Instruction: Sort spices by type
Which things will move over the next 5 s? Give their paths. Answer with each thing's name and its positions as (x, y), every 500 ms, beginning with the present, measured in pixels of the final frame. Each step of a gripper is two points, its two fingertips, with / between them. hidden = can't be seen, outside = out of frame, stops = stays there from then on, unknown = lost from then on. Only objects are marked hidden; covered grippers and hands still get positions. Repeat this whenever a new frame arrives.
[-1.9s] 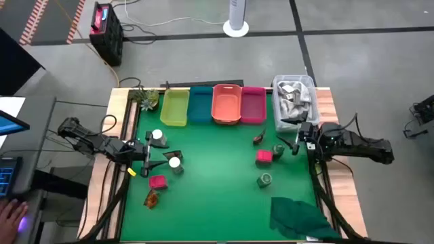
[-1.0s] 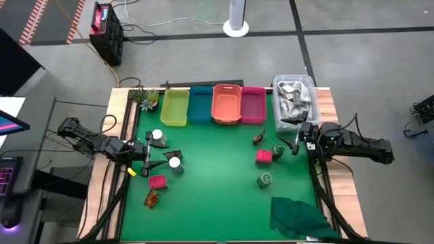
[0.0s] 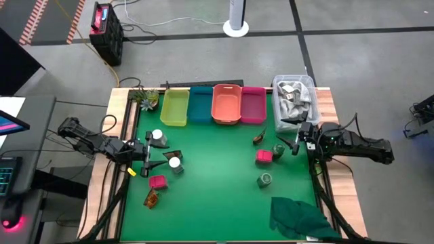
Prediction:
robot's left gripper: (169, 150)/(168, 163) (169, 150)/(168, 161) (169, 148)/(167, 159) (169, 149)/(168, 159) (167, 142)/(167, 153) (161, 132)/(162, 143) (162, 133)/(163, 145) (170, 128)/(173, 141) (179, 117)/(185, 128) (190, 114)/(196, 124) (187, 123)/(191, 135)
robot's right gripper: (276, 135)/(280, 120) (276, 135)/(280, 120) (276, 135)/(281, 119) (276, 135)/(281, 119) (278, 127)/(281, 116) (281, 124)/(283, 112) (270, 130)/(272, 119) (246, 134)/(251, 120) (229, 137)/(235, 122) (226, 132)/(233, 117) (219, 136)/(224, 120)

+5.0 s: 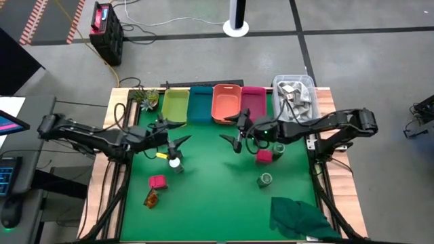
robot's left gripper: (186, 124)/(190, 136) (180, 133)/(184, 145) (179, 132)/(184, 144) (176, 137)/(180, 149) (173, 138)/(177, 149) (170, 132)/(175, 142) (164, 125)/(171, 135) (166, 129)/(172, 140) (166, 132)/(172, 144) stops
robot's right gripper: (219, 136)/(224, 120) (216, 149)/(221, 131) (204, 168)/(208, 150) (197, 171)/(199, 151) (197, 183)/(197, 163) (188, 181)/(188, 162) (187, 177)/(186, 159) (195, 170)/(194, 152) (239, 146)/(239, 129) (260, 141)/(258, 128) (262, 137)/(260, 127)

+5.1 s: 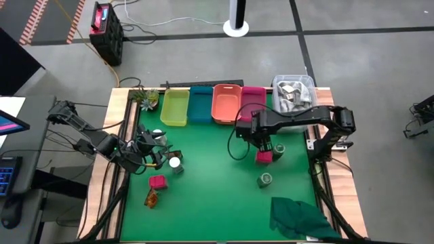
brown spice packet: (173, 156) (173, 156) (173, 156) (173, 156) (173, 156) (173, 156) (173, 156) (173, 156) (174, 152) (180, 150) (189, 148)
robot's left gripper: (167, 134)/(173, 145) (167, 134)/(173, 145) (167, 134)/(173, 145) (167, 133)/(173, 144) (167, 134)/(173, 145) (170, 143)/(174, 154) (166, 142)/(171, 153) (165, 145)/(168, 153) (167, 150)/(167, 150) (174, 147)/(174, 147) (186, 145)/(186, 145)
robot's right gripper: (262, 135)/(260, 127) (256, 129)/(256, 128) (253, 101)/(253, 101) (254, 99)/(254, 99) (255, 102)/(256, 95) (246, 99)/(249, 87) (222, 122)/(223, 108) (216, 137)/(216, 122) (209, 144)/(208, 129) (197, 150)/(196, 135) (194, 153)/(192, 138)

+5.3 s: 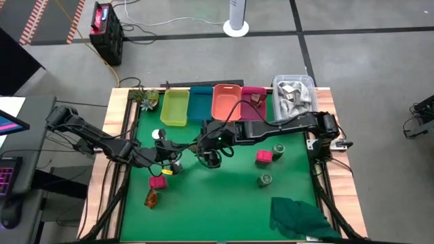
brown spice packet: (195, 147) (195, 147) (205, 142) (224, 128) (242, 117) (247, 116) (248, 113) (250, 108) (250, 104) stops
robot's left gripper: (189, 146)/(189, 146) (191, 147)/(191, 147) (189, 146)/(191, 150) (189, 145)/(192, 154) (188, 147)/(191, 156) (188, 147)/(191, 155) (188, 147)/(191, 155) (188, 147)/(190, 155) (184, 147)/(187, 156) (174, 150)/(177, 158) (157, 184)/(158, 189)
robot's right gripper: (195, 156)/(193, 141) (194, 152)/(194, 144) (201, 149)/(200, 148) (224, 115)/(224, 115) (243, 97)/(243, 97) (246, 100)/(246, 100) (246, 98)/(247, 97) (244, 102)/(251, 96) (248, 111)/(254, 102) (237, 145)/(240, 134) (233, 147)/(236, 135)

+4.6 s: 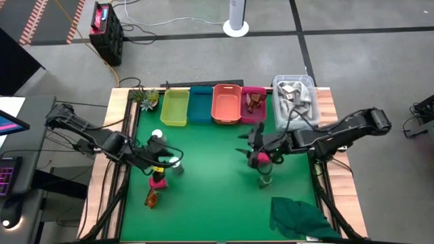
pink-lidded spice box: (264, 158) (264, 158) hidden (264, 158) (263, 158) (259, 155) (247, 133) (233, 113) (225, 105) stops
robot's left gripper: (174, 157)/(176, 165) (151, 184)/(154, 189) (157, 166)/(160, 172) (159, 162)/(162, 169) (160, 160)/(162, 168) (162, 154)/(164, 162) (167, 149)/(169, 156) (170, 151)/(172, 159) stops
robot's right gripper: (235, 149)/(238, 137) (233, 147)/(236, 135) (245, 160)/(246, 148) (256, 157)/(256, 144) (261, 164)/(262, 149) (258, 160)/(259, 152) (240, 141)/(241, 132) (228, 115)/(229, 107) (223, 103)/(224, 95) (226, 103)/(227, 95) (224, 102)/(226, 90)

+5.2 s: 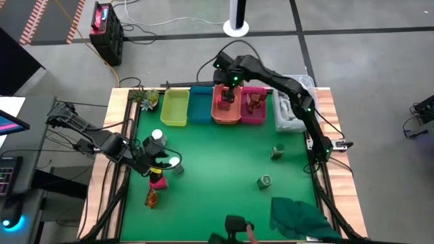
pink-lidded spice box: (157, 182) hidden hidden (157, 182) (157, 182) hidden hidden hidden hidden (197, 150) (199, 154)
robot's left gripper: (169, 158)/(171, 165) (166, 174)/(168, 181) (164, 176)/(166, 184) (162, 175)/(165, 186) (158, 173)/(162, 189) (158, 172)/(162, 187) (156, 175)/(159, 189) (156, 177)/(157, 186) (178, 171)/(178, 180) (193, 147)/(193, 156) (198, 149)/(197, 157)
robot's right gripper: (223, 96)/(226, 83) (215, 114)/(217, 98) (214, 122)/(215, 106) (215, 118)/(216, 102) (215, 112)/(217, 96) (214, 112)/(216, 96) (215, 113)/(217, 97) (220, 117)/(221, 101) (226, 114)/(228, 98) (243, 102)/(248, 86) (252, 115)/(257, 101)

